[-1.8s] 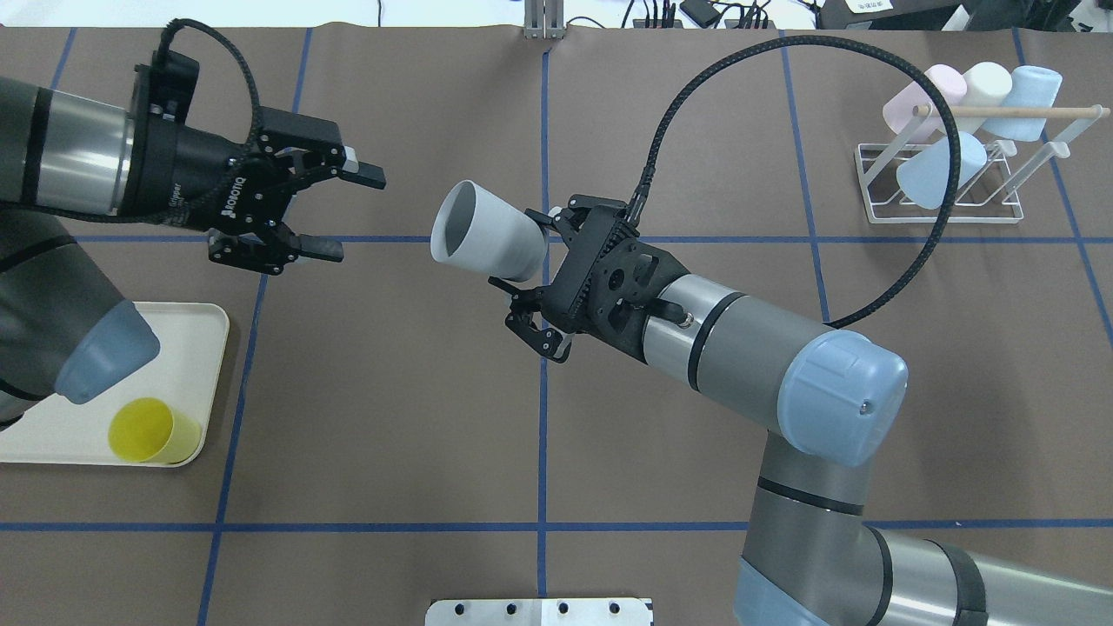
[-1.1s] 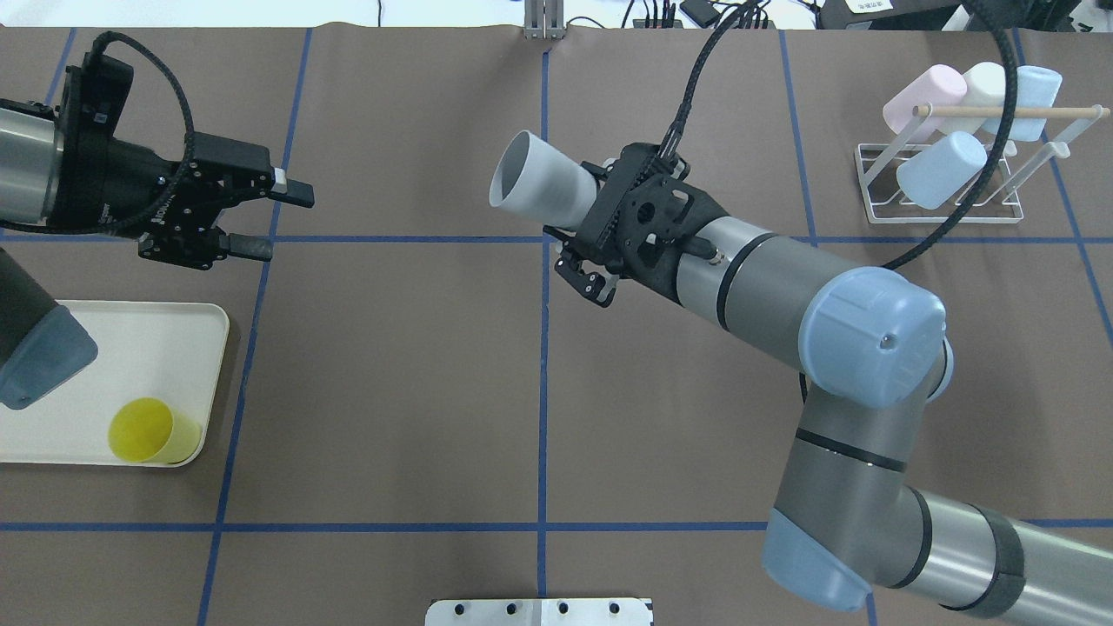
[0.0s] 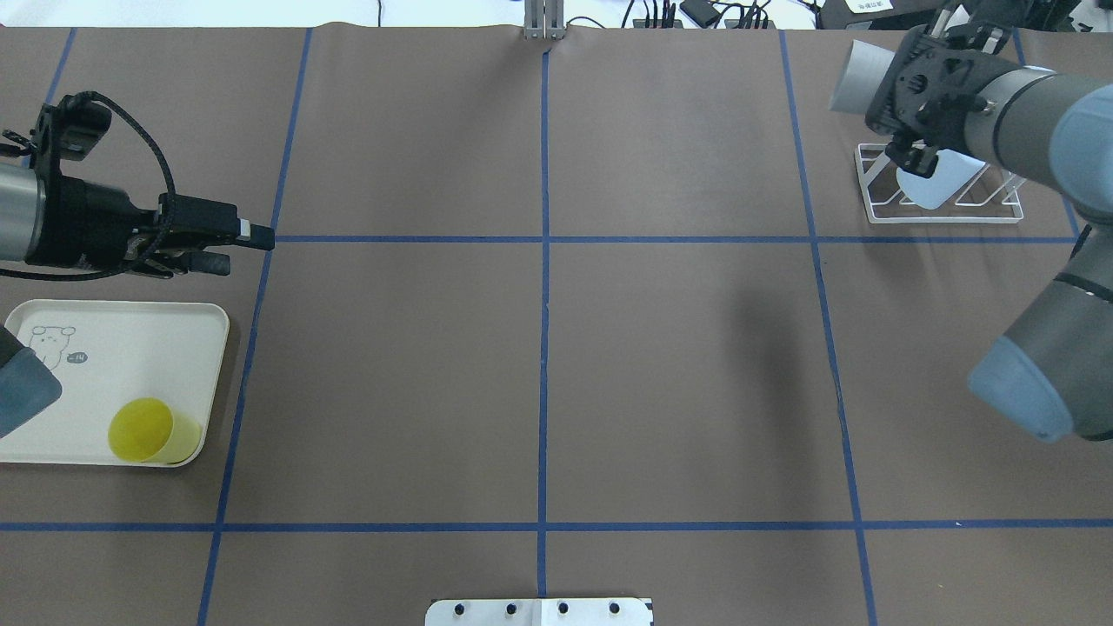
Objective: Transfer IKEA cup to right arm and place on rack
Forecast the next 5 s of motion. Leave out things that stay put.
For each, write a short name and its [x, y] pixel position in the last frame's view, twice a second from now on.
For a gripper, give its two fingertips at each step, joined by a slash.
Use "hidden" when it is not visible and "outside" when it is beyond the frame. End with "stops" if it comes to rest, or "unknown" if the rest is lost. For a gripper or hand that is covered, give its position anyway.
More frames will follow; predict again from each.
grey cup: [875, 82] [948, 93] [1022, 105] [1078, 117] [1043, 130] [1028, 132] [1018, 133] [1016, 133] [1020, 131] [1033, 127] [1040, 128]
robot's right gripper: [890, 120]/[919, 64] [1056, 119]/[1070, 59] outside outside [1100, 137]/[1077, 91] [1090, 131]/[1059, 91] [1082, 128]/[1046, 91] [1075, 131]/[1037, 97] stops

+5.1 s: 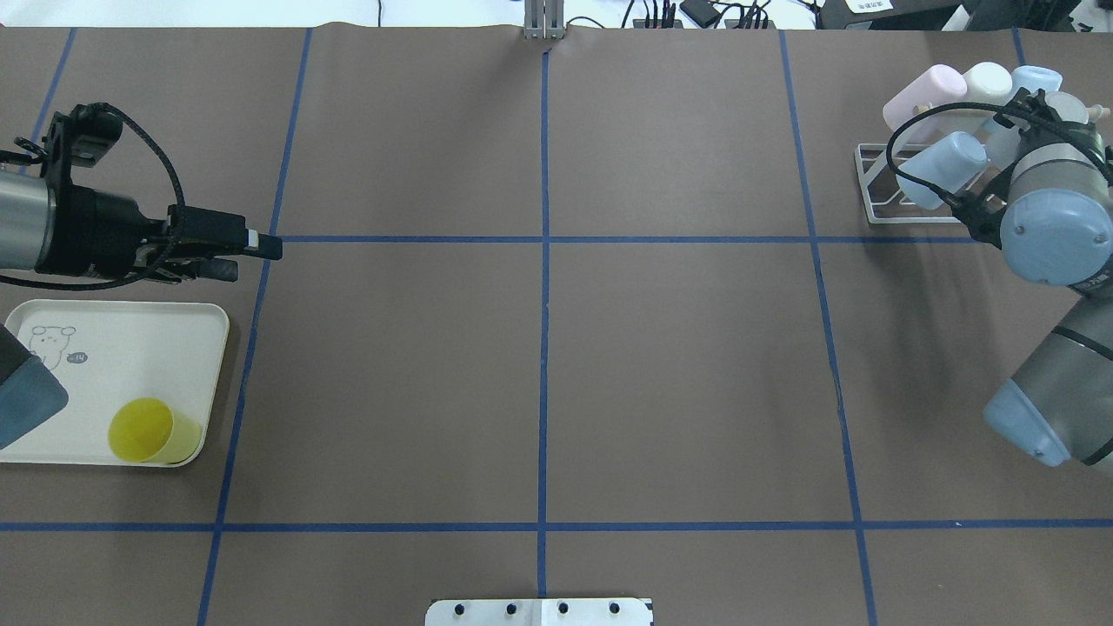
grey cup: [1040, 129] [1037, 133] [1032, 140] [1027, 144] [998, 174] [998, 174] [998, 174] [998, 174] hidden hidden hidden
robot's left gripper: [238, 269]/[279, 250] [239, 270]/[280, 251] [239, 271]/[280, 252] [239, 272]/[280, 253] [239, 272]/[280, 253] [238, 273]/[278, 255] [225, 275]/[265, 263] [169, 269]/[209, 273] [72, 272]/[116, 294] [34, 268]/[80, 298] [64, 272]/[103, 304]
robot's right gripper: [1081, 128]/[1036, 99] [1074, 133]/[1029, 105] [1064, 138]/[1019, 112] [1060, 140]/[1015, 114] [1067, 147]/[1004, 111] [1061, 134]/[999, 94] [1050, 141]/[1014, 82] [984, 175]/[997, 101] [916, 198]/[966, 132] [873, 202]/[936, 149] [867, 207]/[929, 155]

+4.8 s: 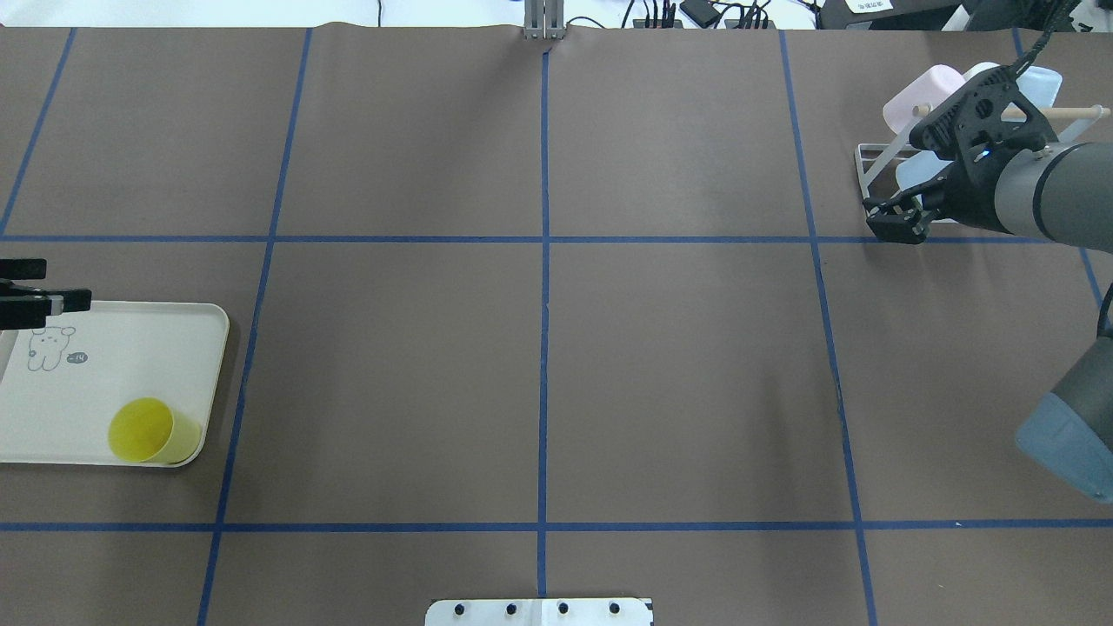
yellow cup: [153, 431] [153, 431] [153, 431] [153, 431] [153, 431] [153, 431] [143, 409] [190, 347] [294, 273] [368, 236] [428, 207]
robot's left gripper: [46, 268]/[89, 298] [70, 305]/[108, 337] [61, 364]/[109, 394] [79, 394]/[130, 422] [101, 408]/[139, 429] [126, 417]/[127, 418] [116, 398]/[117, 399] [139, 328]/[141, 328] [268, 266]/[270, 266] [329, 248]/[331, 248] [394, 192]/[395, 191]
robot's right gripper: [869, 205]/[931, 153] [861, 213]/[921, 160] [857, 219]/[916, 167] [857, 221]/[916, 169] [859, 222]/[916, 170] [859, 223]/[916, 171] [847, 227]/[902, 176] [811, 231]/[860, 180] [747, 233]/[790, 178] [681, 230]/[726, 172] [610, 260]/[659, 201]

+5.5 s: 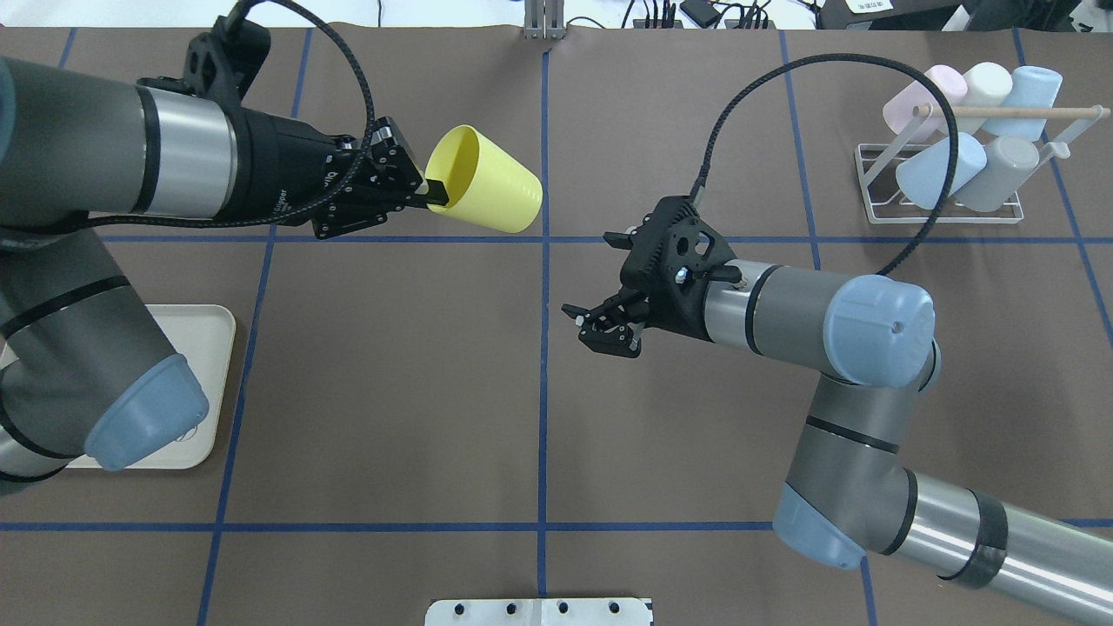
yellow cup: [483, 181] [506, 221] [516, 245] [517, 253] [519, 255] [521, 257] [523, 261] [520, 271] stops
robot's left gripper: [452, 200]/[453, 199] [471, 227]/[472, 226] [471, 251]/[472, 251] [476, 253]/[477, 252] [477, 253]/[479, 253] [478, 255]/[479, 255] [480, 264]/[482, 264] [479, 266]/[481, 265] [479, 266]/[481, 265] [479, 267]/[480, 266] [472, 269]/[490, 262]
robot's right gripper: [558, 313]/[594, 247] [535, 317]/[570, 250] [535, 316]/[570, 246] [535, 324]/[568, 251] [530, 336]/[562, 261] [525, 337]/[557, 261] [526, 342]/[556, 265] [524, 342]/[554, 268] [522, 331]/[544, 276] stops

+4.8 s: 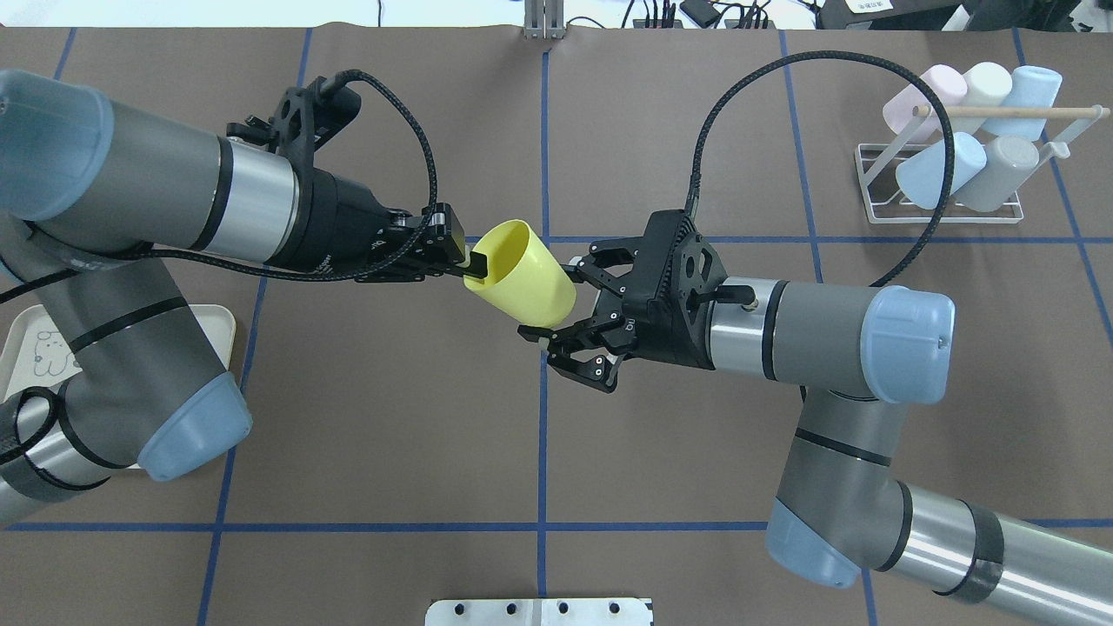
yellow cup: [520, 275] [522, 272] [547, 254] [628, 193] [820, 76] [969, 64] [1071, 82] [1111, 106] [1110, 131] [1108, 137] [1090, 130]
robot's left gripper: [478, 268]/[483, 265] [452, 271]/[499, 251] [394, 246]/[453, 234] [348, 240]/[402, 246] stops
robot's right gripper: [523, 330]/[545, 276] [524, 327]/[546, 274] [552, 309]/[574, 258] [652, 230]/[675, 187] [826, 127]/[849, 80] [1009, 98]/[1020, 41] outside outside outside outside outside

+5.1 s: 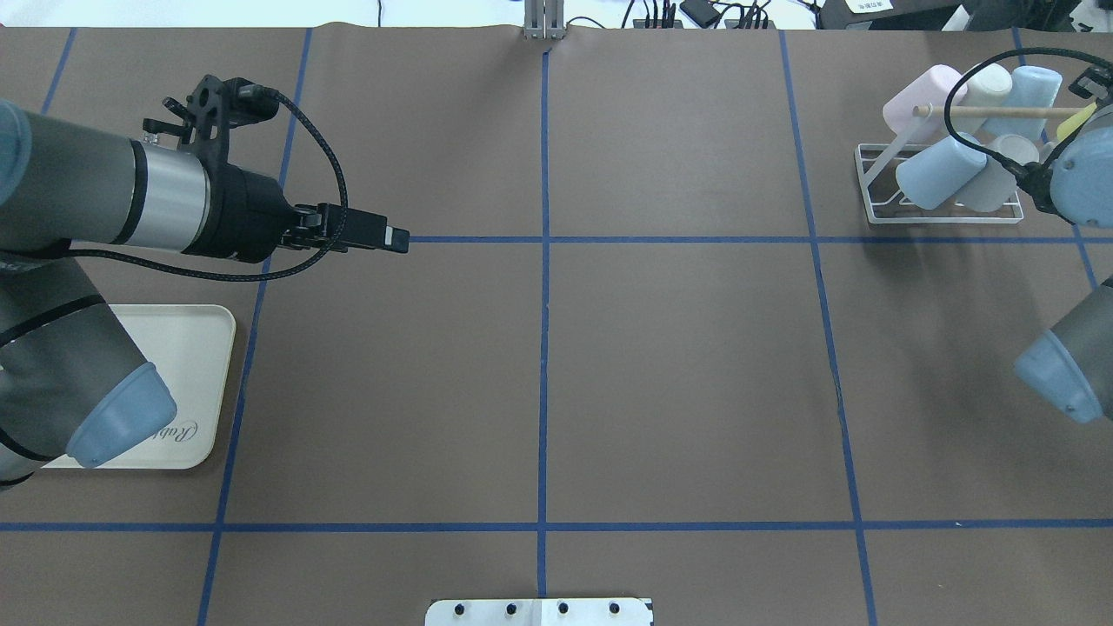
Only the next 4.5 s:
robot's right gripper: outside outside outside outside/[1109, 86] outside/[1105, 88] outside/[1101, 92] outside/[1091, 99] outside/[1087, 101] outside/[1086, 103] outside/[1075, 100]

